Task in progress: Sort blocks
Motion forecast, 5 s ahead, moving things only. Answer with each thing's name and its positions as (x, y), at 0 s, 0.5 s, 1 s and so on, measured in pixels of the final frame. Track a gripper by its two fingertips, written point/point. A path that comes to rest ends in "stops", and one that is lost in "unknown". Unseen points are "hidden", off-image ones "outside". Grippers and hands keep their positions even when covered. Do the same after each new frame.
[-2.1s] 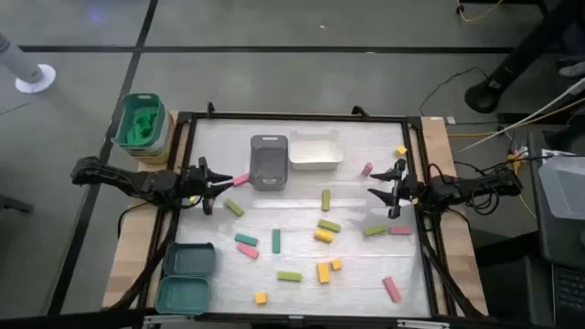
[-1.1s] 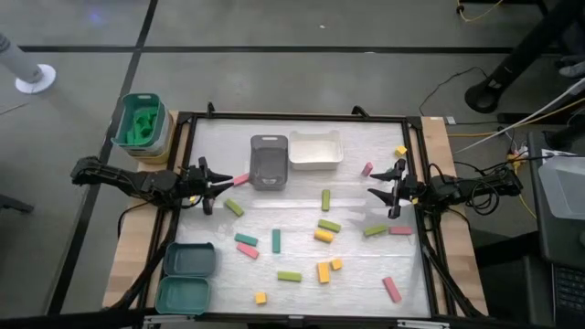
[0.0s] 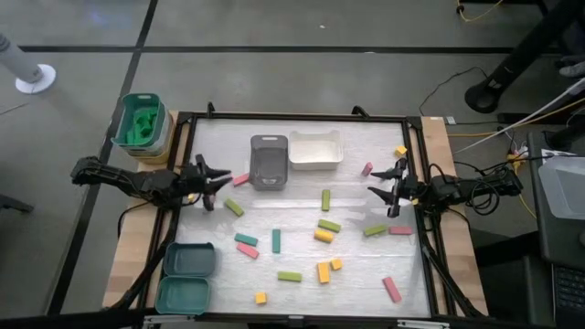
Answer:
pink block: (240, 180) (240, 180) (240, 180) (240, 180) (240, 180) (240, 180) (241, 179) (243, 172) (246, 161) (268, 159) (270, 171)
robot's left gripper: (231, 171)/(232, 176) (222, 149)/(224, 154) (231, 150)/(238, 160) (234, 167)/(238, 177) (233, 174)/(237, 184) (232, 176)/(236, 185) (235, 179)/(237, 184) (230, 177)/(231, 181) (240, 164)/(243, 168) (260, 163)/(263, 168) (259, 163)/(264, 171)
robot's right gripper: (368, 186)/(371, 173) (380, 167)/(384, 155) (380, 166)/(385, 155) (380, 167)/(385, 155) (379, 167)/(384, 156) (379, 167)/(384, 156) (379, 167)/(384, 156) (380, 163)/(386, 152) (380, 162)/(386, 151) (374, 159)/(382, 150) (370, 152)/(379, 143)

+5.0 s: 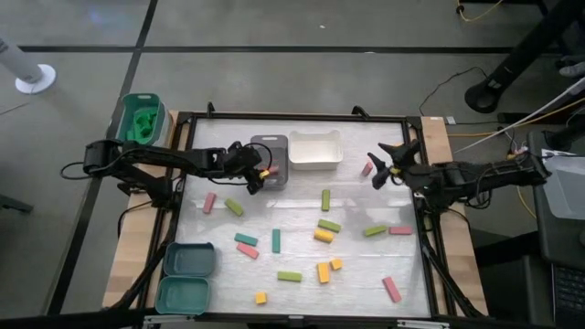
pink block: (367, 169) (367, 169) (367, 169) (367, 169) (365, 167) (359, 162) (325, 152) (288, 161) (268, 170) (263, 171) (263, 172)
robot's left gripper: (259, 163)/(264, 171) (259, 162)/(264, 171) (259, 162)/(264, 171) (259, 162)/(264, 171) (259, 162)/(264, 171) (258, 156)/(263, 165) (240, 161)/(246, 170) (227, 179)/(233, 186) (210, 200)/(217, 206) (205, 201)/(213, 206) (205, 199)/(214, 205)
robot's right gripper: (370, 152)/(379, 143) (365, 156)/(375, 151) (364, 168)/(373, 163) (366, 169)/(374, 165) (366, 166)/(368, 165) (361, 162)/(364, 161) (329, 145)/(330, 143) (287, 160)/(288, 157) (278, 160)/(279, 154) (280, 149)/(282, 144) (295, 146)/(295, 140)

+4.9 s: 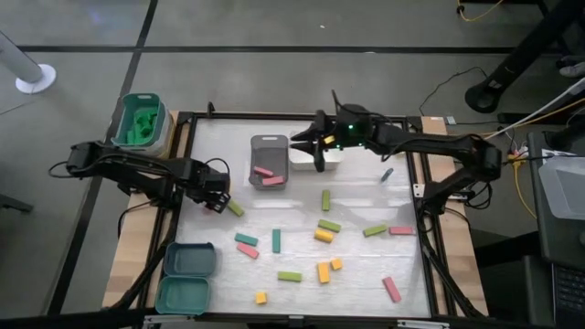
pink block: (211, 206) (210, 207) (210, 208) (213, 208) (232, 201) (250, 194) (256, 184) (262, 175) (264, 171) stops
robot's left gripper: (204, 199)/(213, 204) (204, 199)/(213, 205) (209, 202)/(212, 205) (210, 211)/(212, 215) (217, 213)/(219, 216) (256, 191)/(256, 195) (268, 165)/(270, 169) (267, 162)/(272, 172) (267, 163)/(271, 173) (267, 163)/(271, 173) (269, 168)/(272, 179)
robot's right gripper: (291, 145)/(292, 139) (314, 153)/(313, 146) (340, 191)/(338, 186) (334, 213)/(332, 207) (327, 202)/(327, 196) (327, 203)/(331, 192) (323, 199)/(332, 190) (323, 202)/(333, 193) (324, 206)/(334, 197) (327, 203)/(331, 200) (315, 206)/(319, 201)

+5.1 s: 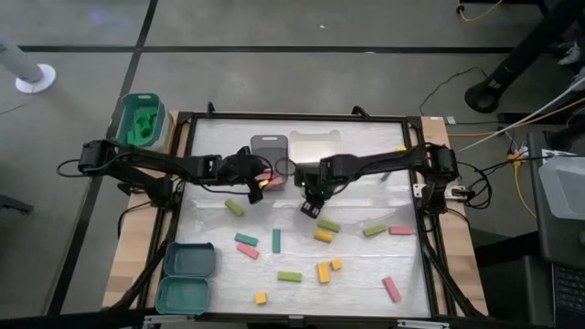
green block: (234, 207) (234, 207) (234, 207) (234, 207) (234, 207) hidden hidden (288, 183) (298, 152) (306, 154) (314, 158)
robot's left gripper: (269, 169)/(272, 180) (252, 184)/(254, 195) (244, 193)/(245, 204) (239, 200)/(238, 211) (239, 202)/(237, 213) (238, 204)/(235, 215) (246, 208)/(245, 213) (284, 199)/(283, 204) (301, 149)/(303, 155) (307, 144)/(309, 151) (298, 148)/(300, 159)
robot's right gripper: (312, 202)/(315, 197) (307, 159)/(310, 153) (313, 145)/(318, 139) (308, 162)/(313, 153) (304, 186)/(306, 176) (305, 212)/(306, 201) (331, 217)/(331, 205) (340, 207)/(339, 195) (328, 207)/(327, 194) (321, 211)/(319, 198) (311, 218)/(311, 205)

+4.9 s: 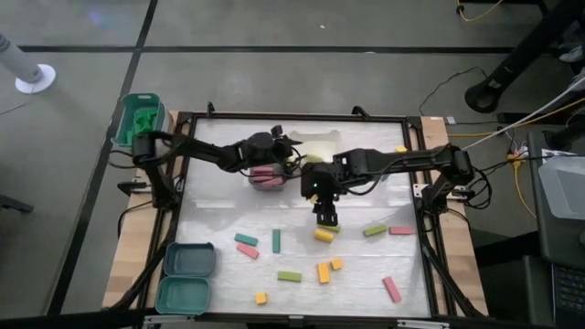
robot's left gripper: (302, 145)/(305, 156) (272, 163)/(274, 175) (262, 201)/(262, 214) (255, 237)/(252, 250) (252, 240)/(250, 253) (253, 240)/(251, 253) (254, 235)/(253, 248) (254, 234)/(253, 248) (248, 231)/(248, 244) (248, 230)/(246, 243) (251, 238)/(248, 251)
robot's right gripper: (314, 213)/(313, 201) (308, 237)/(307, 224) (300, 259)/(299, 246) (291, 287)/(289, 273) (291, 286)/(290, 272) (290, 283)/(290, 270) (285, 269)/(286, 263) (296, 220)/(297, 213) (313, 156)/(316, 149) (316, 145)/(320, 140) (314, 147)/(320, 138)

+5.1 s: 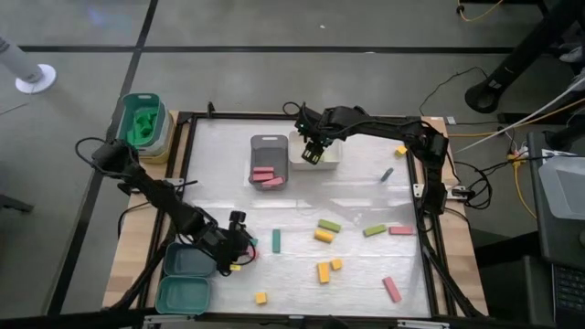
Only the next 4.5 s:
pink block: (248, 250) (250, 252) (253, 254) (257, 248) (269, 214) (280, 180) (277, 166) (272, 159) stops
robot's left gripper: (252, 240)/(249, 253) (253, 247)/(248, 259) (251, 251)/(249, 257) (263, 252)/(261, 257) (280, 213)/(280, 219) (286, 177)/(287, 182) (279, 160)/(281, 165) (271, 159)/(275, 167) (273, 163)/(277, 172) (284, 197)/(284, 205)
robot's right gripper: (314, 147)/(320, 138) (313, 149)/(319, 138) (312, 165)/(318, 154) (337, 168)/(342, 157) (343, 172)/(347, 159) (339, 221)/(339, 205) (324, 251)/(324, 236) (326, 249)/(327, 235) (324, 244)/(327, 231) (319, 242)/(321, 235)

